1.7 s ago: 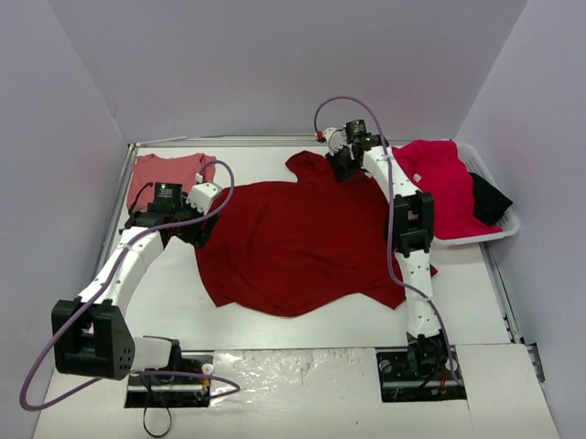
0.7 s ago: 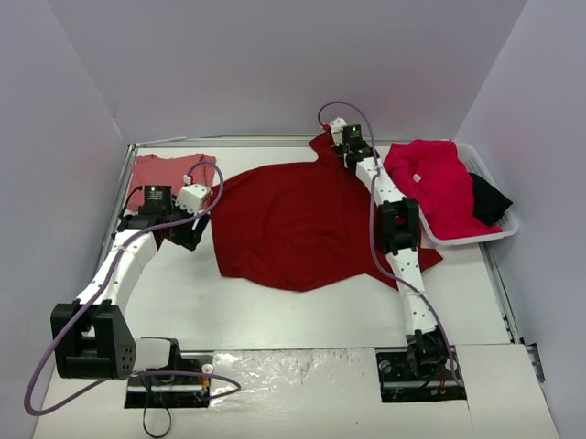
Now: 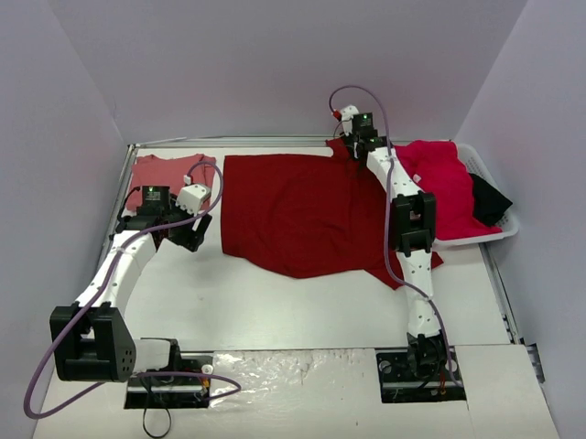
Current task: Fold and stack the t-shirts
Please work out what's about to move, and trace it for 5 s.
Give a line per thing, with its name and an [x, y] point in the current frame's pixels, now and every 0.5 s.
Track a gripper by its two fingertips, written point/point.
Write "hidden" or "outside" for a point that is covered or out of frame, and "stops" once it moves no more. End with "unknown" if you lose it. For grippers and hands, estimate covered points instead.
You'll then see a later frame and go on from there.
left gripper: [194, 252]/[211, 218] [209, 256]/[230, 228] [226, 251]/[248, 229] [240, 238]/[260, 215] [244, 242]/[258, 224] [239, 244]/[246, 239] [219, 248]/[224, 245] [208, 254]/[214, 252] [195, 245]/[201, 243] [194, 248]/[200, 246] [194, 250]/[201, 248]
right gripper: [353, 157]/[342, 138] [379, 204]/[364, 179] [400, 241]/[385, 210] [406, 249]/[397, 217] [401, 250]/[392, 218] [400, 249]/[392, 217] [399, 246]/[391, 214] [406, 263]/[389, 232] [404, 283]/[380, 256] [391, 292]/[363, 269] [392, 286]/[376, 275]

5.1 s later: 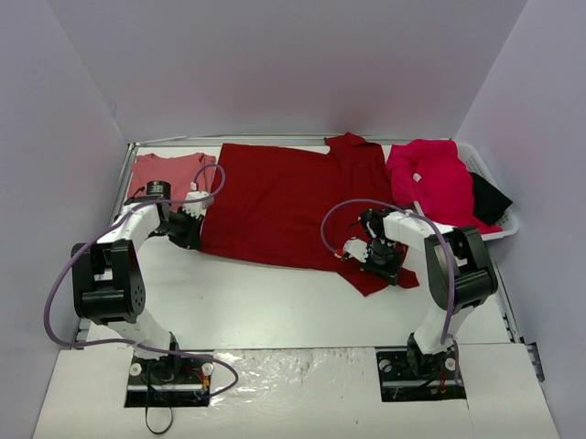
dark red t-shirt: [309, 210] [309, 213] [310, 222] [310, 223] [309, 217] [309, 213] stops
left gripper: [194, 250]/[201, 248] [196, 253]/[202, 251] [198, 263]/[204, 260] [196, 263]/[202, 261] [196, 250]/[202, 248] [197, 239]/[203, 236] [200, 232]/[206, 229] [200, 233]/[210, 225] [194, 248]/[211, 230] [196, 271]/[218, 252] [196, 270]/[213, 256]
right gripper: [393, 284]/[380, 276] [393, 287]/[385, 280] [398, 293]/[392, 286] [398, 281]/[392, 274] [397, 256]/[391, 250] [393, 238]/[388, 231] [387, 231]/[381, 225] [381, 223]/[370, 211] [377, 217]/[356, 190] [386, 224]/[368, 192] [388, 246]/[371, 213]

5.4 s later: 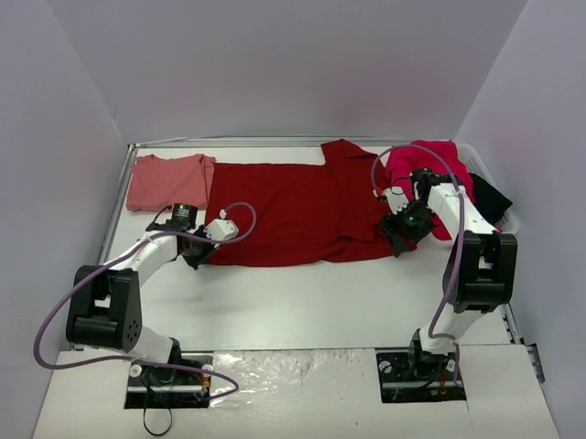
dark red t-shirt: [309, 211] [309, 211] [309, 211] [302, 216] [300, 219] [299, 219] [297, 218] [297, 221] [301, 237] [299, 250] [299, 252]
left gripper: [196, 269]/[204, 262] [194, 267]/[201, 259] [193, 272]/[201, 262] [182, 279]/[191, 268] [179, 283]/[187, 272] [177, 285]/[186, 273] [172, 276]/[179, 266] [166, 264]/[170, 259] [172, 285]/[177, 274] [173, 285]/[182, 258] [171, 258]/[188, 246]
right gripper: [397, 256]/[379, 224] [400, 268]/[387, 233] [401, 264]/[388, 231] [401, 264]/[391, 233] [396, 263]/[385, 228] [393, 259]/[385, 233] [398, 254]/[394, 243] [414, 254]/[409, 246] [421, 265]/[413, 251] [419, 263]/[401, 229] [379, 231]/[365, 198]

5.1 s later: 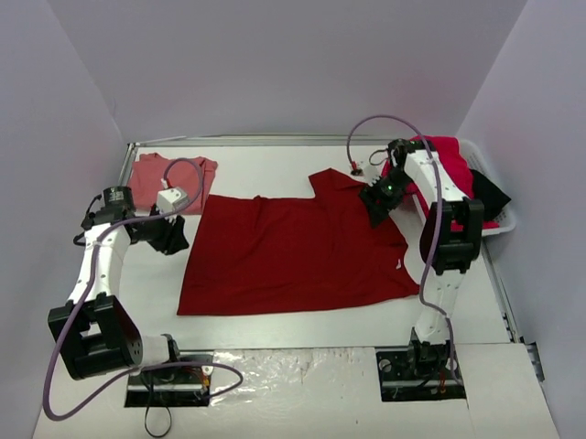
left gripper: [171, 254]/[189, 244] [181, 234]/[196, 223] [187, 224]/[200, 213] [188, 224]/[200, 214] [192, 219]/[205, 210] [203, 205]/[217, 200] [212, 215]/[225, 209] [212, 209]/[225, 207] [209, 201]/[222, 199] stops
right gripper: [374, 227]/[360, 194] [350, 204]/[333, 180] [339, 192]/[318, 174] [345, 186]/[328, 174] [348, 184]/[339, 178] [350, 186]/[343, 180] stops

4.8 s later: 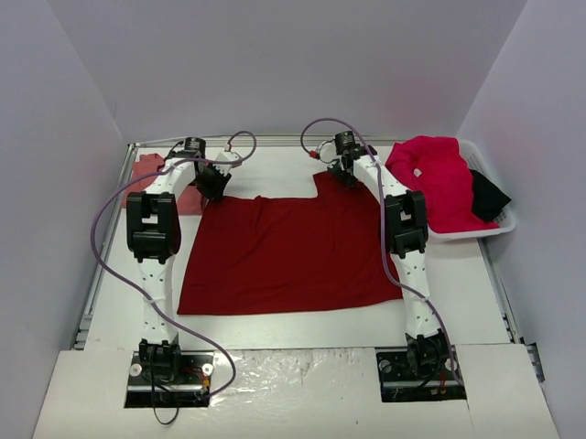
dark red t-shirt: [299, 252] [299, 250] [299, 249] [297, 254] [295, 262] [295, 268] [295, 270] stops
left gripper: [212, 200]/[220, 199] [210, 198]/[217, 197] [206, 202]/[213, 201] [198, 214]/[204, 212] [187, 227]/[194, 224] [188, 242]/[197, 237] [190, 256]/[205, 242] [192, 270]/[213, 246] [183, 263]/[203, 240] [175, 267]/[193, 242] [168, 274]/[186, 245]
right gripper: [350, 187]/[343, 181] [355, 183]/[349, 178] [362, 180]/[355, 175] [371, 189]/[365, 183] [382, 207]/[377, 200] [385, 222]/[377, 213] [383, 242]/[369, 224] [382, 261]/[361, 234] [369, 245]/[350, 217] [359, 245]/[343, 215] [355, 250]/[340, 217]

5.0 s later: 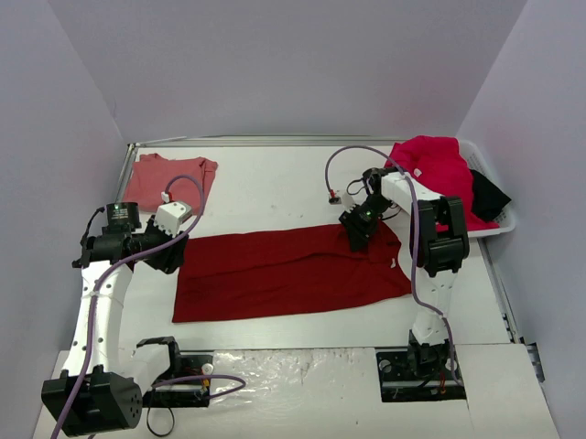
right gripper: [354, 251]/[340, 218] [357, 244]/[344, 212] [361, 258]/[356, 250] [356, 272]/[351, 265] [349, 283]/[334, 267] [346, 284]/[321, 260] [346, 269]/[322, 242] [350, 259]/[327, 230] stops

